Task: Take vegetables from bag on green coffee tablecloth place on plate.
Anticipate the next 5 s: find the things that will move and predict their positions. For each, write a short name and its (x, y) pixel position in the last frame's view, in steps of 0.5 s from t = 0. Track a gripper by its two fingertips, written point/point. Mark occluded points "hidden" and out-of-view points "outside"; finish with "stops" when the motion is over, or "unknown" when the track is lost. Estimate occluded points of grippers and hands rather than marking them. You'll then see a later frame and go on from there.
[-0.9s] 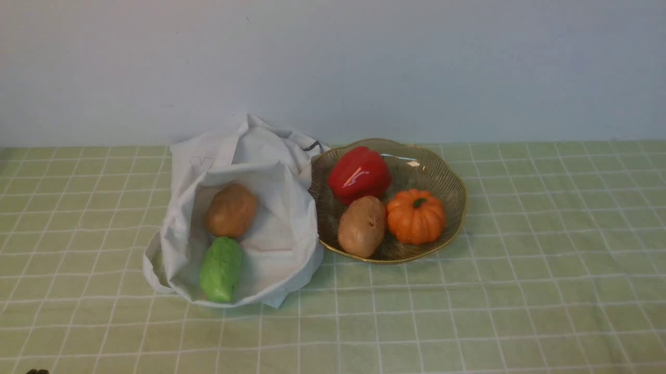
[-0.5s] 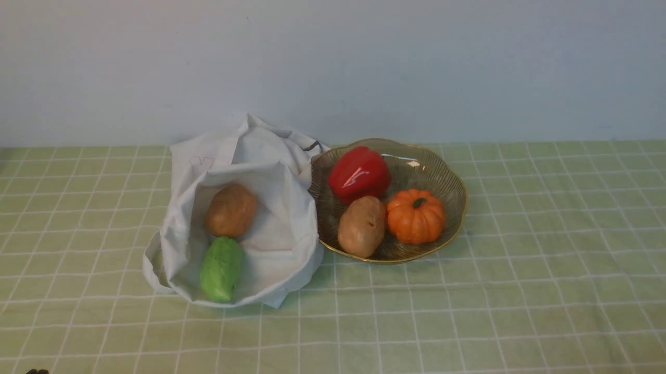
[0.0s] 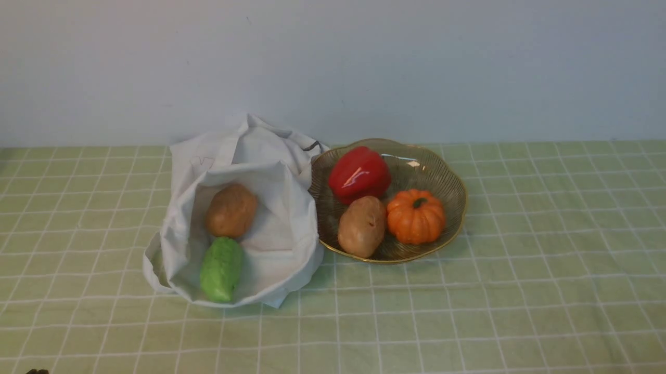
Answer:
green cucumber: (222, 270) (222, 270) (222, 270) (222, 270) (222, 270) (222, 270) (221, 273) (225, 285) (288, 221) (343, 184) (381, 180)
robot's left gripper: outside outside (103, 359)/(103, 359) (144, 347)/(144, 347) (201, 358)/(201, 358) (210, 277)/(239, 284) (199, 264)/(237, 277) (216, 282)/(247, 293) (253, 175)/(292, 187) (340, 188)/(371, 199) (363, 170)/(389, 183)

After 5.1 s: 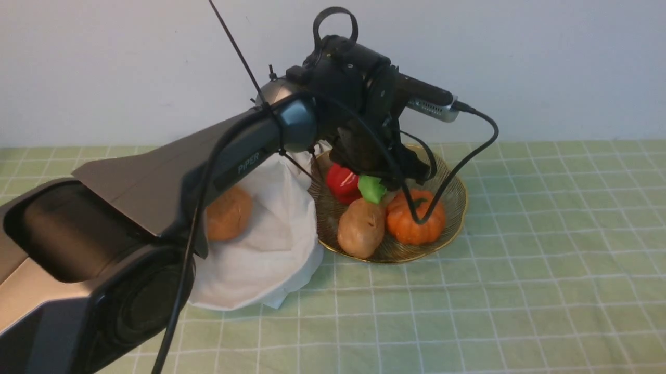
green cucumber: (389, 179) (404, 182) stops
robot's left gripper: (363, 170)/(392, 184) (363, 149)/(397, 164) outside (64, 131)/(64, 131) (103, 301)/(103, 301) (118, 316)/(118, 316) (113, 334)/(113, 334) (60, 345)/(60, 345) outside outside outside

